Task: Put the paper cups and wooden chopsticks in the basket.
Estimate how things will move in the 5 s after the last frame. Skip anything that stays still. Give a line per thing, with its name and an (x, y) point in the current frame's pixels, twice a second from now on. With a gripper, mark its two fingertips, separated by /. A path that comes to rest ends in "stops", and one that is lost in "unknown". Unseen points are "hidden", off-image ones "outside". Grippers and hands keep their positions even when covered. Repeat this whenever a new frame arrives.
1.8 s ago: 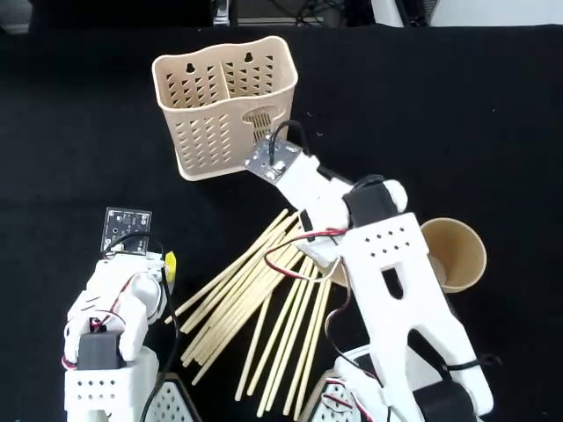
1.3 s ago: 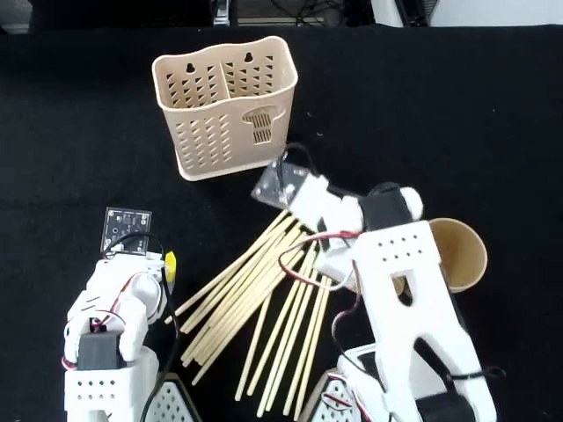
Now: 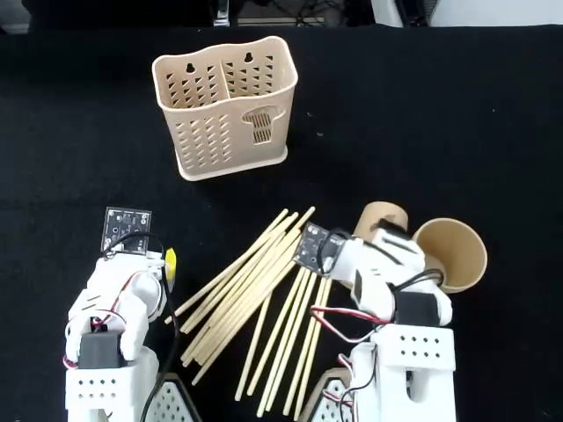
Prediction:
brown paper cup: (369, 245) (364, 219) (358, 193) (388, 188) (423, 205) (446, 228) (457, 244) (451, 248) (445, 252) stops
right gripper: (381, 255)/(389, 258) (381, 226)/(390, 228) (382, 198)/(390, 197) (410, 195)/(419, 195) (442, 214)/(451, 216) (463, 238)/(471, 241) (473, 253)/(481, 257) (466, 257)/(474, 261) (459, 260)/(467, 264) (457, 261)/(465, 265) (460, 254)/(482, 263)

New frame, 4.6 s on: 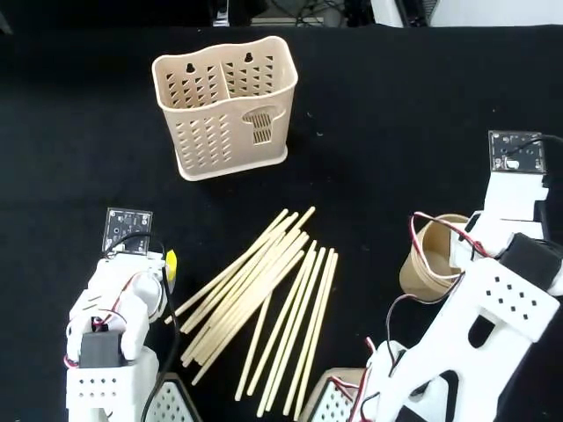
brown paper cup: (443, 253) (444, 253) (444, 254) (444, 254) (444, 255) (443, 255) (443, 255) (443, 255) (439, 243) (433, 223) (410, 168)
stack of brown paper cups: (442, 259) (442, 259) (442, 259) (442, 259) (442, 259) (442, 259) (442, 259) (442, 259) (438, 247) (431, 226) (409, 171)
left gripper: (164, 253)/(172, 251) (164, 253)/(172, 251) (164, 253)/(172, 251) (164, 253)/(172, 251) (164, 253)/(172, 251) (164, 253)/(172, 251) (164, 253)/(172, 251) (164, 253)/(172, 251) (160, 247)/(169, 245) (155, 236)/(164, 233) (139, 165)/(157, 163)
right gripper: (457, 261)/(465, 265) (461, 252)/(486, 262) (457, 251)/(483, 260) (454, 250)/(481, 258) (453, 247)/(482, 255) (464, 239)/(493, 248) (454, 253)/(480, 262) (452, 264)/(467, 270) (449, 257)/(458, 260) (448, 236)/(457, 238) (428, 174)/(438, 176)

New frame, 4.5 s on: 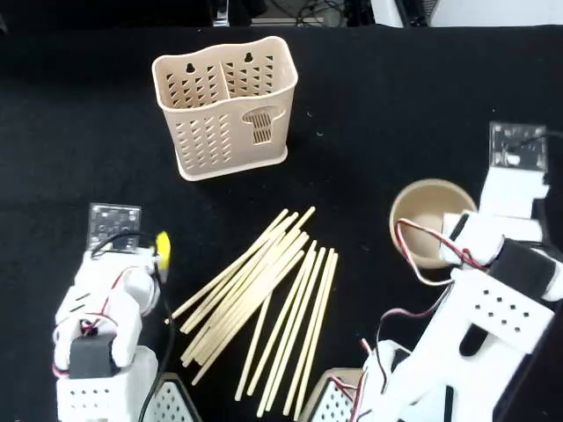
brown paper cup: (433, 223) (410, 168) (387, 113) (379, 78) (379, 77) (363, 76) (298, 69) (264, 81) (254, 94) (255, 110) (255, 115)
stack of brown paper cups: (431, 226) (409, 171) (386, 115) (377, 80) (377, 79) (361, 78) (296, 71) (262, 82) (252, 96) (254, 112) (255, 120)
beige plastic basket: (225, 109) (225, 109) (225, 109) (225, 109) (223, 110) (215, 113) (213, 117) (212, 120) (214, 123) (221, 129) (227, 130)
left gripper: (155, 236)/(164, 233) (139, 165)/(157, 163) (123, 95)/(150, 92) (134, 79)/(164, 76) (148, 87)/(175, 84) (147, 91)/(157, 89) (144, 95)/(154, 94) (143, 101)/(153, 100) (148, 110)/(158, 109) (156, 123)/(165, 123) (161, 123)/(174, 123)
right gripper: (448, 236)/(457, 238) (428, 174)/(438, 176) (408, 113)/(419, 113) (401, 74)/(413, 74) (401, 73)/(412, 73) (384, 73)/(396, 73) (317, 66)/(327, 64) (282, 75)/(293, 73) (272, 88)/(282, 85) (272, 97)/(286, 94) (275, 84)/(301, 82)

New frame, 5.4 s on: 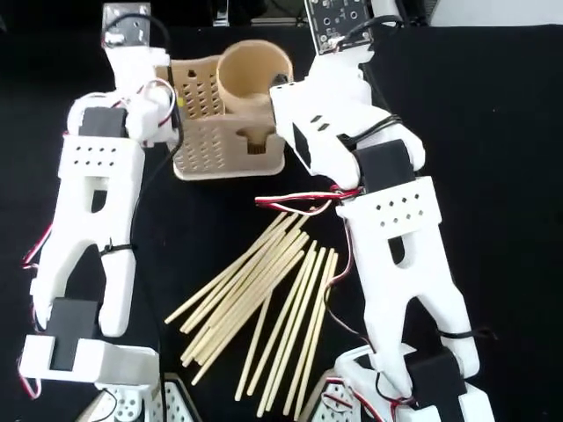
left gripper: (158, 104)/(182, 102) (132, 100)/(158, 97) (106, 96)/(135, 93) (146, 158)/(173, 158) (171, 242)/(192, 248) (185, 270)/(204, 280) (209, 266)/(230, 280) (222, 266)/(243, 281) (225, 262)/(249, 280) (229, 263)/(247, 276) (227, 269)/(238, 279)
right gripper: (277, 81)/(304, 78) (309, 86)/(337, 83) (342, 90)/(370, 88) (362, 128)/(389, 127) (351, 196)/(373, 194) (347, 231)/(369, 230) (348, 234)/(370, 232) stops

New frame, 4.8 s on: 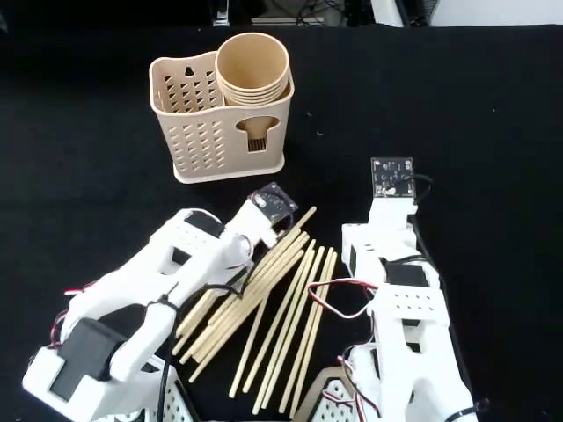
wooden chopstick: (228, 272) (225, 273) (221, 274) (221, 274) (230, 278) (221, 269) (217, 264) (214, 251) (206, 235) (206, 243) (208, 245)
wooden chopstick: (234, 276) (228, 275) (221, 274) (220, 274) (231, 281) (228, 273) (226, 267) (224, 255) (222, 241) (222, 251) (218, 254)
wooden chopstick: (230, 278) (229, 279) (227, 280) (227, 280) (232, 284) (223, 277) (218, 271) (214, 254) (207, 238) (207, 248) (208, 251)
wooden chopstick: (228, 292) (227, 291) (227, 289) (227, 289) (230, 292) (222, 287) (219, 282) (219, 278) (215, 278) stops
left gripper: (230, 270)/(239, 279) (222, 269)/(236, 281) (215, 267)/(234, 283) (211, 274)/(234, 293) (224, 287)/(245, 302) (219, 282)/(236, 295) (214, 277)/(226, 288) (199, 263)/(209, 273) (183, 249)/(195, 260) (182, 255)/(196, 268) (184, 256)/(198, 269)

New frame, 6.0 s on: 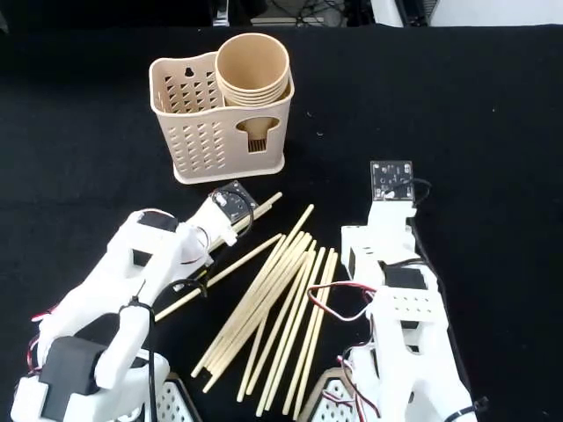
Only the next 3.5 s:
wooden chopstick: (214, 240) (217, 238) (216, 236) (211, 241) (207, 243) (206, 242) (213, 235) (227, 219)
wooden chopstick: (206, 251) (202, 257) (201, 258) (202, 259) (202, 260) (200, 260) (206, 253) (217, 237)
wooden chopstick: (210, 245) (210, 245) (209, 245) (211, 245) (211, 245) (209, 244) (214, 238) (228, 222)
left gripper: (194, 253)/(201, 262) (186, 255)/(201, 269) (182, 259)/(198, 276) (185, 257)/(200, 273) (187, 255)/(201, 268) (187, 255)/(197, 265) (187, 256)/(194, 264) (187, 251)/(194, 259)

